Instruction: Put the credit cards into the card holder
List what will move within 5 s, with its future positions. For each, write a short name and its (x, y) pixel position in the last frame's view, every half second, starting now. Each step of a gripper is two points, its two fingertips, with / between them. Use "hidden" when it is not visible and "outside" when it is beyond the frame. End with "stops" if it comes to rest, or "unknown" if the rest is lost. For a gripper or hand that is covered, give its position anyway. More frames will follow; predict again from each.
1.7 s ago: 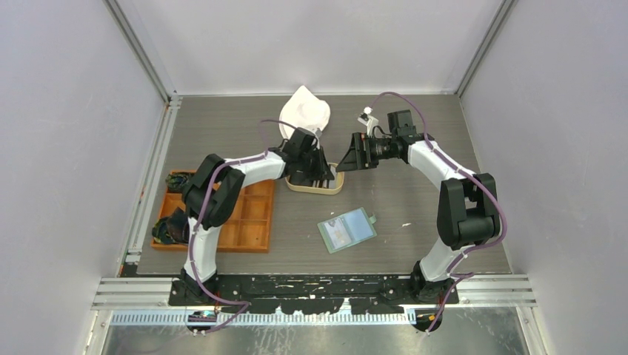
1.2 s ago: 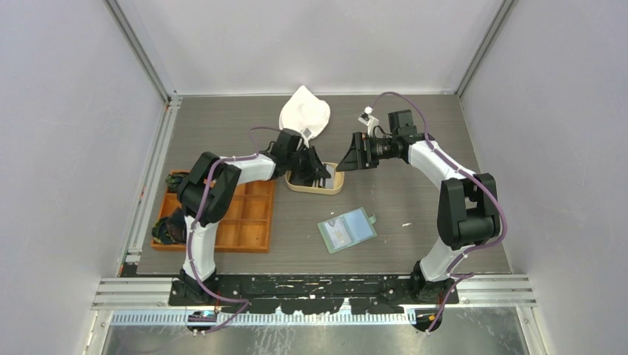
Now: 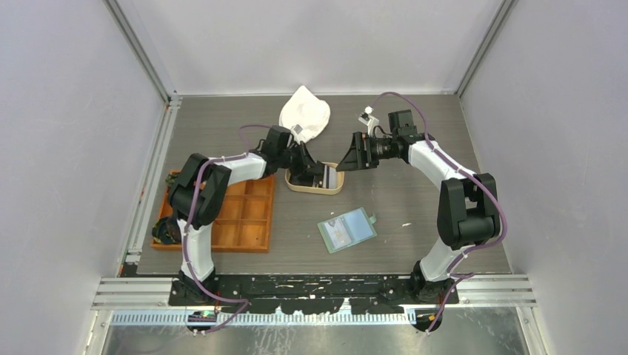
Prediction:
black credit card: (305, 178) (308, 173) (308, 187) (314, 190) (317, 192) (328, 200) (354, 219) (354, 222) (355, 217) (358, 206) (363, 199)
robot's left gripper: (321, 173)/(322, 172) (313, 166)/(314, 166) (308, 184)/(309, 184) (313, 186)/(314, 186) (317, 189)/(317, 189) (304, 195)/(307, 198) (310, 233)/(316, 236) (323, 243)/(332, 253) (334, 242)/(342, 256) (340, 243)/(346, 258) (345, 239)/(350, 257)
robot's right gripper: (337, 169)/(348, 168) (339, 171)/(349, 169) (343, 182)/(349, 166) (322, 187)/(324, 177) (321, 179)/(321, 175) (331, 188)/(331, 187) (355, 208)/(355, 208) (357, 211)/(357, 211) (360, 207)/(360, 207) (363, 199)/(363, 199) (369, 191)/(369, 191)

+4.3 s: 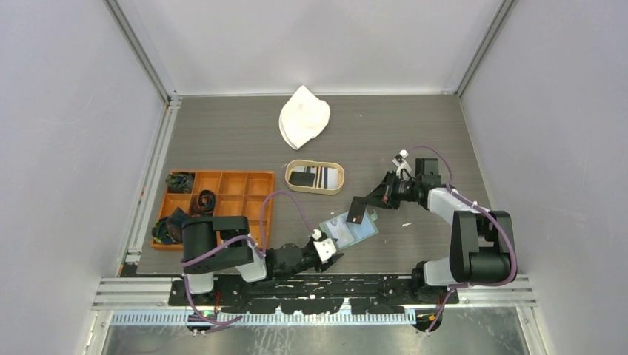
black credit card: (356, 210) (363, 198) (362, 201) (360, 206) (357, 212) (353, 218) (352, 219) (352, 217) (355, 215) (357, 214) (360, 213)
robot's left gripper: (339, 240)/(345, 253) (353, 238)/(359, 255) (342, 232)/(346, 248) (322, 214)/(329, 227) (317, 215)/(329, 230) (313, 212)/(326, 217) (316, 216)/(327, 219) (321, 219)/(331, 222) (323, 223)/(332, 225) (318, 218)/(328, 221) (317, 216)/(327, 219)

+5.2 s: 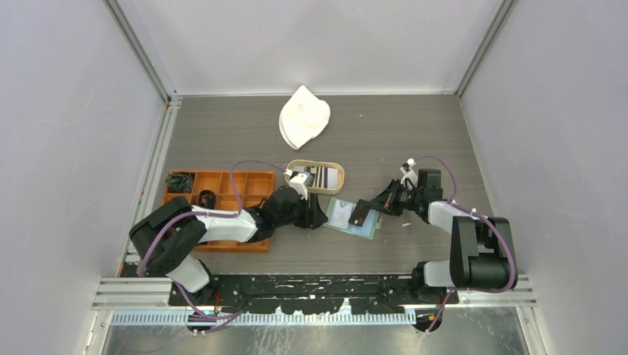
black credit card: (360, 213) (360, 211) (356, 212) (354, 214) (352, 215) (350, 217) (350, 216) (347, 213) (346, 215) hidden hidden
robot's left gripper: (317, 216)/(327, 218) (318, 217)/(329, 220) (321, 218)/(330, 220) (323, 218)/(331, 220) (325, 218)/(333, 220) (326, 218)/(334, 219) (328, 217)/(335, 218) (329, 216)/(337, 218) (330, 217)/(340, 220) (362, 226)/(368, 228) (351, 216)/(361, 221)
robot's right gripper: (368, 204)/(368, 204) (368, 202)/(368, 203) (364, 204)/(364, 204) (362, 208)/(362, 208) (361, 209)/(361, 209) (358, 210)/(358, 210) (357, 207)/(358, 208) (353, 204)/(354, 206) stops

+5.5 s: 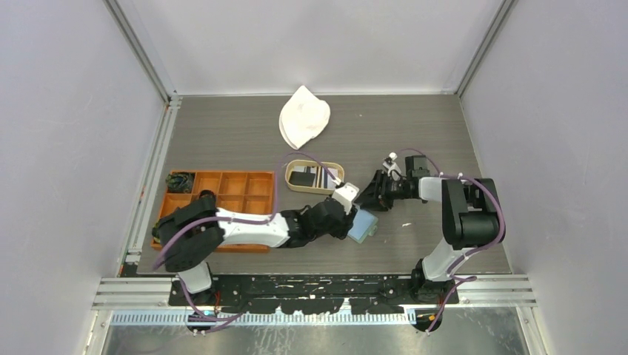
green card holder: (352, 220) (350, 218) (349, 218) (352, 213) (351, 213) (351, 213) (352, 213) (353, 213) (355, 213) (360, 214) (367, 212)
robot's left gripper: (342, 216)/(352, 223) (309, 203)/(318, 207) (314, 207)/(322, 210) (324, 217)/(331, 220) (311, 209)/(322, 215) (314, 217)/(327, 220) (318, 217)/(332, 217) (326, 213)/(338, 211) (330, 213)/(337, 211) (337, 214)/(343, 213) (348, 208)/(353, 207)
robot's right gripper: (354, 201)/(360, 206) (360, 205)/(360, 205) (353, 212)/(353, 212) (348, 207)/(348, 207) (359, 184)/(360, 182) (349, 204)/(349, 203) (353, 212)/(353, 211) (352, 212)/(352, 212) (354, 213)/(354, 213) (356, 213)/(356, 212) (358, 210)/(358, 210)

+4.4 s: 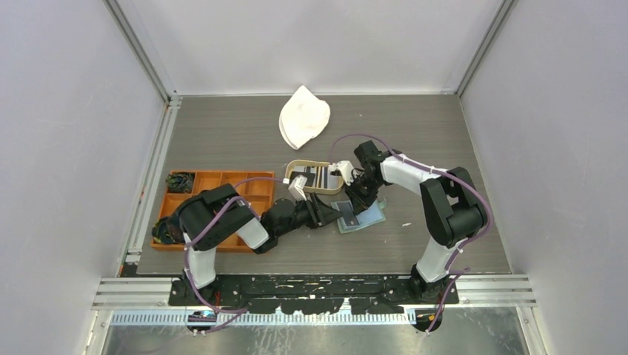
green card holder: (359, 214) (366, 212) (370, 211) (374, 210) (378, 209) (378, 209) (378, 209) (378, 209) (372, 214) (361, 223) (353, 229)
robot's left gripper: (337, 214)/(342, 213) (347, 208)/(352, 208) (354, 203)/(360, 202) (363, 201)/(368, 201) (371, 206)/(377, 206) (369, 211)/(375, 211) (367, 211)/(373, 212) (345, 211)/(353, 217) (337, 215)/(345, 222) (321, 224)/(328, 234) (318, 221)/(330, 240)
robot's right gripper: (356, 213)/(356, 213) (358, 210)/(358, 210) (362, 207)/(362, 207) (369, 202)/(369, 202) (378, 197)/(378, 197) (386, 183)/(389, 181) (380, 203)/(382, 203) (381, 202)/(386, 200) (381, 203)/(388, 200) (359, 215)/(361, 212) (351, 208)/(358, 180)

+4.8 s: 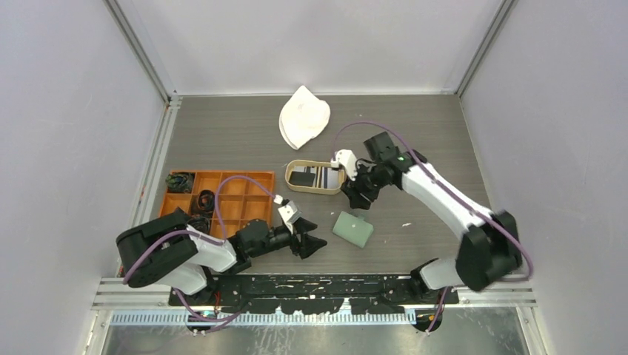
robot's left gripper: (318, 226)/(327, 241) (335, 214)/(338, 220) (347, 224)/(348, 224) stops
robot's right gripper: (351, 207)/(356, 192) (354, 215)/(356, 199) (364, 208)/(367, 199) (361, 214)/(363, 206) (362, 211)/(362, 210) (362, 213)/(362, 212) (361, 211)/(361, 211) (354, 212)/(354, 211) (353, 218)/(353, 218) stops

